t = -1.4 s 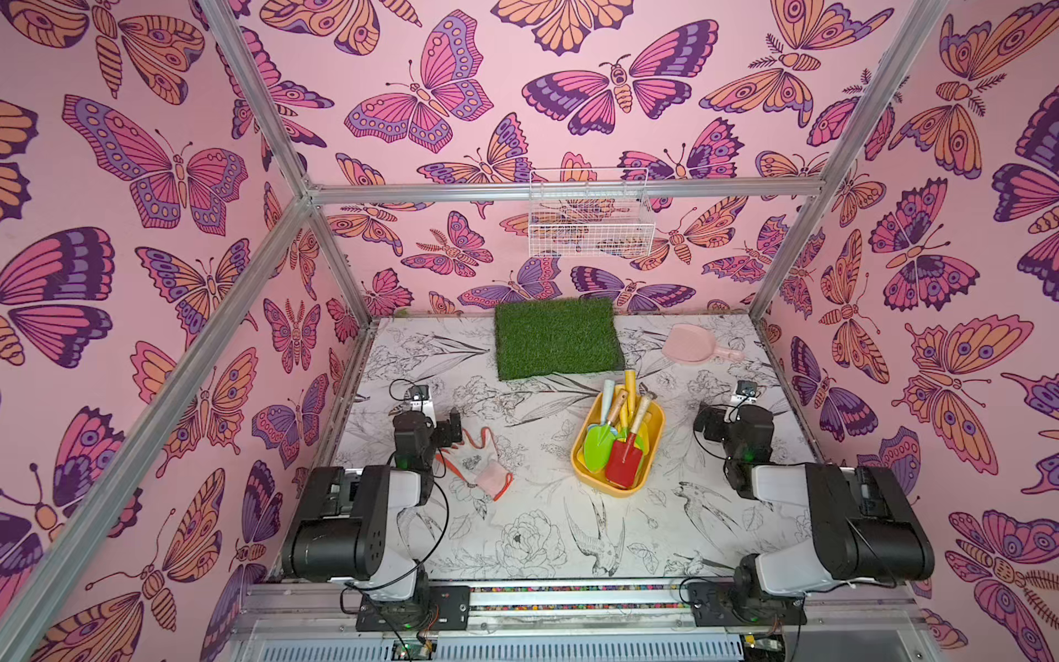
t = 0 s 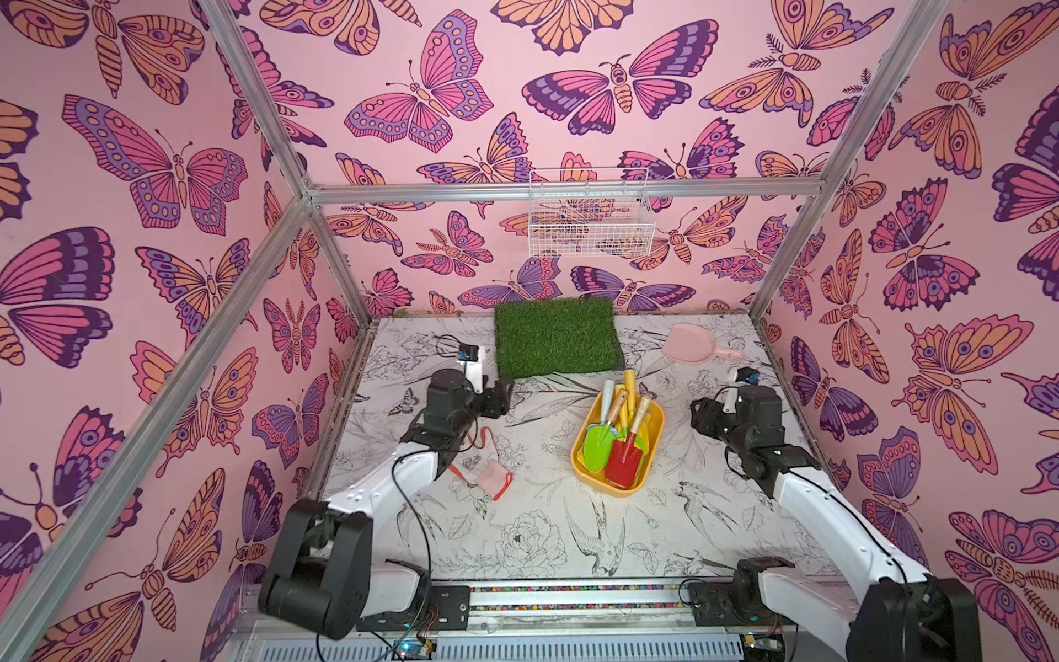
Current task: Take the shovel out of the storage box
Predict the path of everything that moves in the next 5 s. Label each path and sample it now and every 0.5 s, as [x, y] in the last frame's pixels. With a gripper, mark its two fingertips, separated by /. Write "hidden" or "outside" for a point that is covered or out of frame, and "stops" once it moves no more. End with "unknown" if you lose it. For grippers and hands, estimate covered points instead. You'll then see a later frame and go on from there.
yellow storage box: [617, 442] [618, 439] [620, 436] [619, 436] [615, 441] [613, 444] [612, 444] [612, 444] [600, 436] [593, 436] [589, 439]
red shovel with wooden handle: [629, 447] [631, 444] [633, 442] [633, 441] [630, 442] [629, 442] [629, 442] [629, 442] [609, 427] [597, 424] [589, 425]
green trowel with wooden handle: [604, 435] [604, 436] [604, 437] [605, 442] [608, 454] [609, 458] [609, 458] [609, 458] [608, 452] stops
yellow shovel with wooden handle: [625, 439] [625, 437] [625, 435] [624, 435] [620, 439] [619, 440] [619, 440] [619, 440] [600, 430] [590, 429] [583, 432]
light blue trowel: [602, 417] [600, 418] [597, 420] [594, 427] [589, 444] [587, 450] [587, 450] [587, 450] [585, 457] stops
garden tool with blue-tipped yellow handle: [627, 410] [623, 409] [618, 408] [611, 413] [600, 426] [595, 432] [594, 432] [594, 432] [572, 435] [565, 440] [563, 446]
left gripper: [511, 386]/[501, 382] [530, 398]/[526, 391] [549, 410]/[551, 400] [561, 415]/[567, 404] [561, 409]/[568, 399] [565, 401]/[573, 390] [569, 394]/[577, 382] [569, 394]/[577, 382] [569, 398]/[577, 386] [568, 403]/[576, 392] [567, 408]/[575, 398]
right gripper: [690, 414]/[697, 401] [675, 415]/[681, 401] [661, 416]/[666, 402] [643, 416]/[648, 403] [622, 414]/[627, 405] [635, 425]/[640, 415] [661, 451]/[666, 442] [662, 461]/[667, 454] [647, 425]/[647, 415] [640, 415]/[639, 405] [636, 414]/[635, 404]

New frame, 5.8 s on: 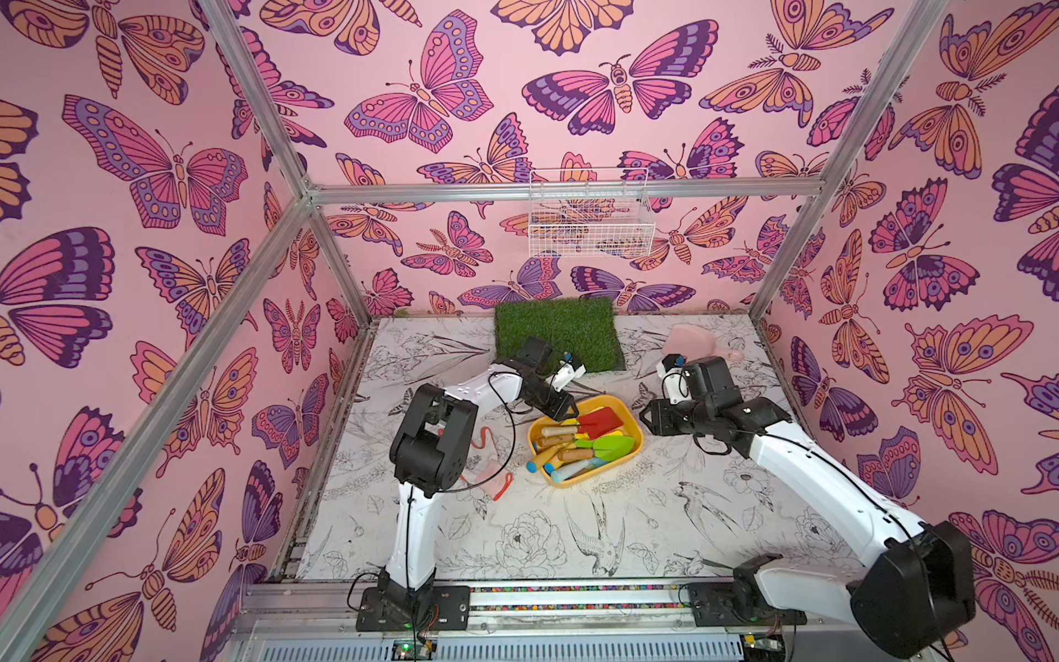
red shovel with wooden handle: [584, 425] [581, 422] [574, 415] [568, 416] [563, 417] [563, 417] [563, 417] [563, 417] [563, 415] [567, 410] [576, 396]
green trowel with wooden handle: [599, 450] [600, 443] [599, 432] [592, 429] stops
light blue trowel: [586, 463] [591, 458] [597, 449] [595, 445] stops
left gripper: [569, 420]/[577, 412] [565, 419]/[573, 410] [556, 415]/[563, 405] [553, 412]/[559, 401] [551, 409]/[556, 397] [553, 420]/[558, 407] [556, 430]/[559, 417] [557, 435]/[563, 423] [556, 439]/[563, 429] [558, 432]/[563, 425] [565, 420]/[570, 414]
right gripper: [642, 422]/[640, 409] [637, 423]/[636, 412] [624, 425]/[624, 417] [611, 422]/[612, 414] [599, 419]/[601, 410] [609, 429]/[611, 420] [619, 439]/[620, 429] [616, 437]/[617, 427] [616, 437]/[617, 427] [615, 436]/[615, 425] [609, 427]/[609, 415]

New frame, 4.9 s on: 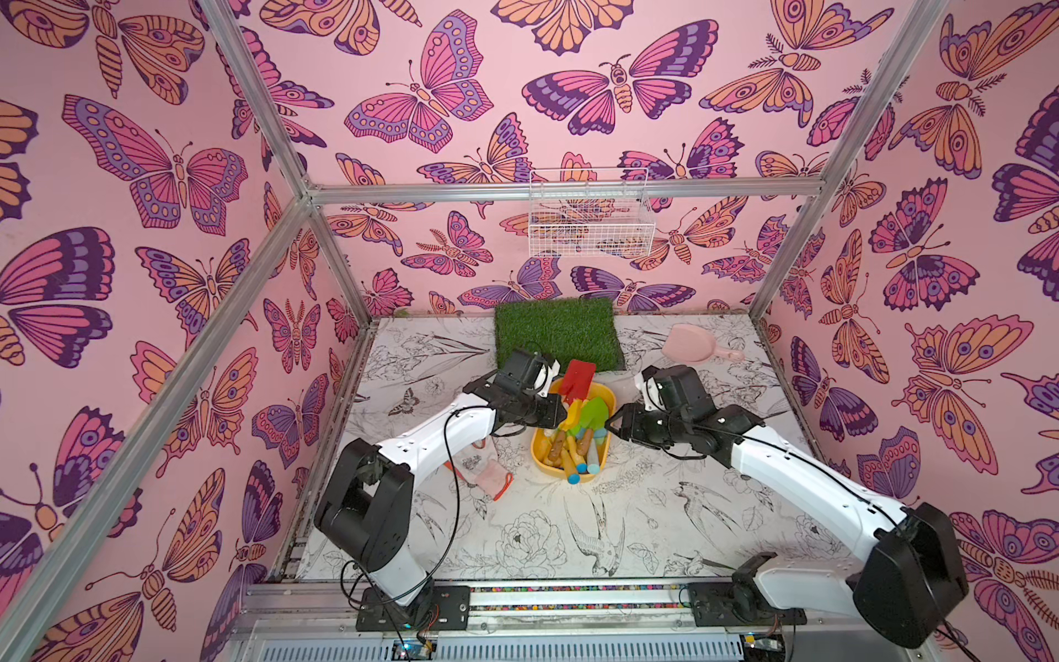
red shovel with wooden handle: [571, 394] [594, 405] [601, 401] [617, 406] [655, 410] [641, 403] stops
left gripper: [561, 417]/[566, 410] [581, 434]/[586, 427] [586, 431]/[591, 424] [593, 437]/[600, 424] [578, 430]/[586, 417] [565, 427]/[573, 414] [558, 425]/[566, 412] [560, 427]/[568, 414] [569, 436]/[577, 423] [579, 441]/[588, 431] [581, 445]/[591, 437]
right gripper: [607, 430]/[607, 419] [614, 414]/[614, 401] [617, 408]/[617, 396] [632, 403]/[634, 395] [671, 399]/[673, 393] [653, 392]/[655, 385] [643, 388]/[644, 381] [648, 394]/[650, 384] [635, 409]/[636, 397] [639, 418]/[641, 407] [642, 420]/[643, 409]

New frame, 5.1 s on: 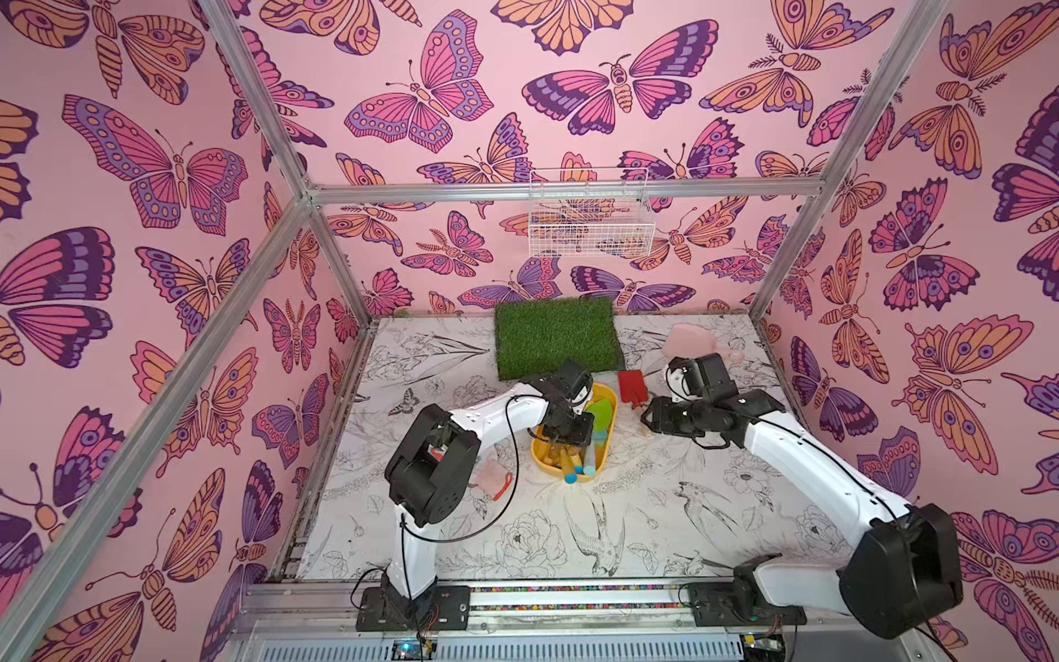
green trowel with wooden handle: [592, 425] [591, 422] [581, 411] [588, 399] [611, 401] [629, 404] [654, 406] [686, 404] [684, 398] [673, 395] [665, 390]
left gripper: [581, 445]/[591, 439] [581, 442]/[588, 437] [573, 434]/[580, 428] [580, 425]/[586, 418] [599, 429]/[605, 423] [614, 437]/[620, 428] [609, 440]/[619, 427] [594, 435]/[604, 421] [587, 433]/[595, 420] [582, 436]/[590, 422] [576, 439]/[584, 426]
right gripper: [642, 420]/[644, 409] [645, 425]/[647, 412] [648, 427]/[650, 414] [647, 422]/[648, 408] [649, 412]/[647, 399] [654, 405]/[651, 394] [674, 402]/[674, 394] [701, 393]/[702, 385] [696, 382]/[698, 374] [683, 379]/[684, 372] [673, 375]/[675, 368]

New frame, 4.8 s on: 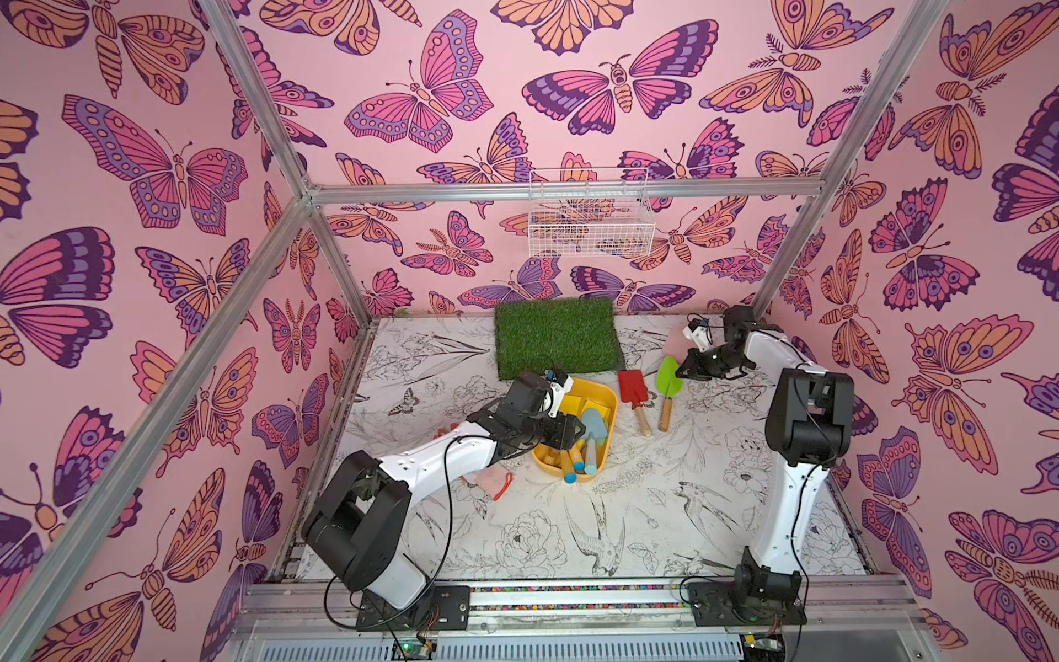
yellow shovel with wooden handle: [563, 427] [563, 427] [563, 427] [563, 427] [563, 427] [564, 426] [569, 411] [583, 395] [596, 386] [611, 389] [620, 394]
left gripper: [577, 439]/[586, 425] [574, 440]/[582, 427] [569, 440]/[577, 427] [562, 440]/[570, 429] [559, 445]/[569, 437] [559, 444]/[566, 438] [563, 431]/[570, 425] [574, 421]/[580, 414] [586, 412]/[592, 405] [599, 415]/[606, 409] [607, 420]/[614, 415]
right gripper: [677, 376]/[678, 369] [667, 374]/[670, 366] [677, 357]/[678, 346] [662, 378]/[664, 366] [655, 399]/[657, 386] [659, 400]/[661, 387] [662, 409]/[661, 396] [660, 417]/[659, 404] [654, 415]/[652, 402] [659, 414]/[657, 401] [650, 409]/[649, 396]

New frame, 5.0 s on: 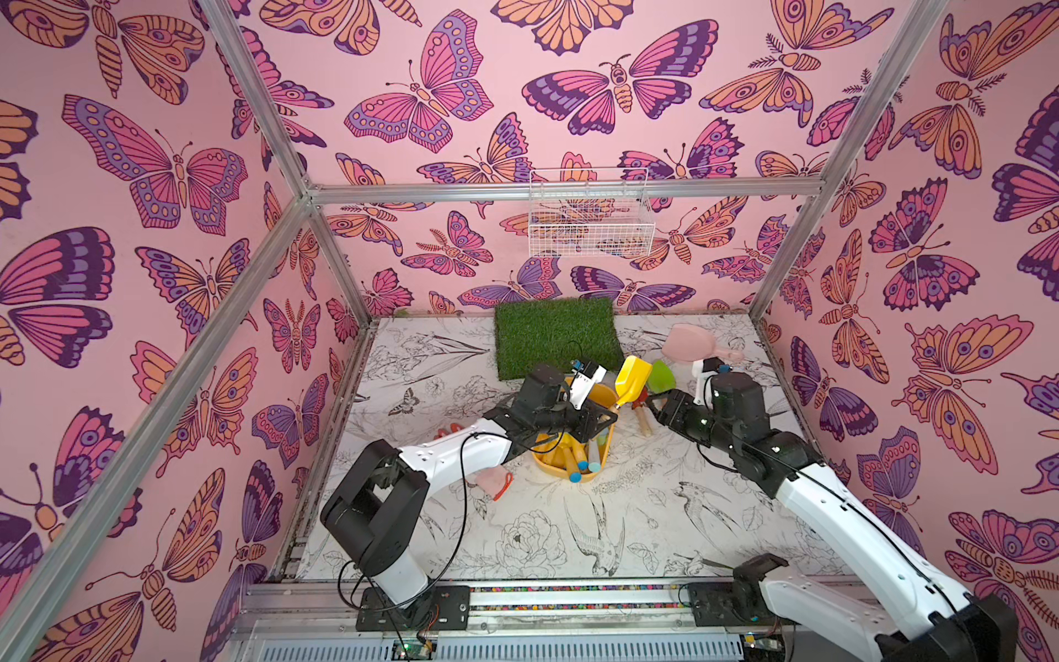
yellow shovel with wooden handle: [620, 394] [624, 397] [632, 395] [666, 394] [679, 395] [690, 395] stops
left gripper: [607, 420]/[614, 415] [611, 425]/[617, 419] [607, 431]/[617, 419] [595, 435]/[604, 422] [581, 432]/[590, 419] [570, 431]/[579, 417] [568, 433]/[577, 420] [567, 434]/[575, 421] [566, 435]/[575, 422] [570, 437]/[579, 425] [576, 440]/[586, 430]
right gripper: [650, 409]/[649, 396] [642, 396]/[640, 384] [652, 390]/[654, 382] [682, 381]/[683, 373] [689, 377]/[691, 370] [694, 374]/[696, 367] [690, 372]/[693, 365] [683, 379]/[686, 368] [661, 394]/[663, 382] [651, 407]/[653, 394] [650, 419]/[652, 405]

